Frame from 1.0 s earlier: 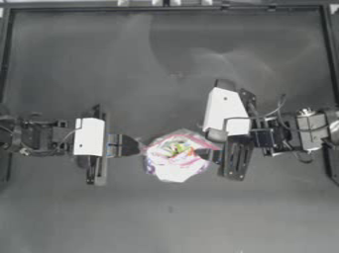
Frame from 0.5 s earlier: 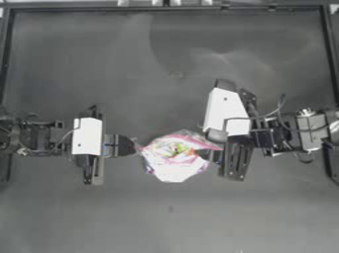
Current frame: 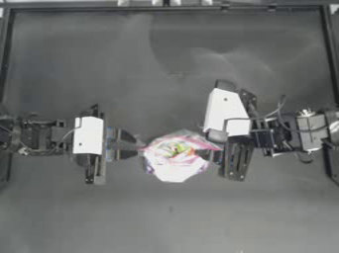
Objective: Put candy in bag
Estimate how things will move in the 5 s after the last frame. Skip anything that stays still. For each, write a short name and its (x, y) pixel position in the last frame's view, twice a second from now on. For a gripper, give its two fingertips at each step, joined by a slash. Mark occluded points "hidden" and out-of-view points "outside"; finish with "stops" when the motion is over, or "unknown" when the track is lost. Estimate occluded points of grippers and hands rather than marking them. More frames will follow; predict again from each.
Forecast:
left gripper: (146, 145)/(144, 153) (141, 138)/(139, 156) (135, 132)/(133, 159) (128, 127)/(126, 161) (112, 126)/(110, 160) (101, 123)/(98, 157) (92, 121)/(90, 154) (84, 119)/(82, 153) (78, 117)/(77, 151) (68, 114)/(67, 148) (58, 112)/(57, 145)
right gripper: (197, 126)/(189, 151) (202, 127)/(196, 152) (208, 127)/(204, 153) (215, 128)/(213, 154) (232, 127)/(230, 154) (240, 126)/(239, 153) (244, 125)/(243, 152) (251, 123)/(251, 151) (258, 120)/(258, 148) (264, 118)/(265, 147) (269, 117)/(270, 145)

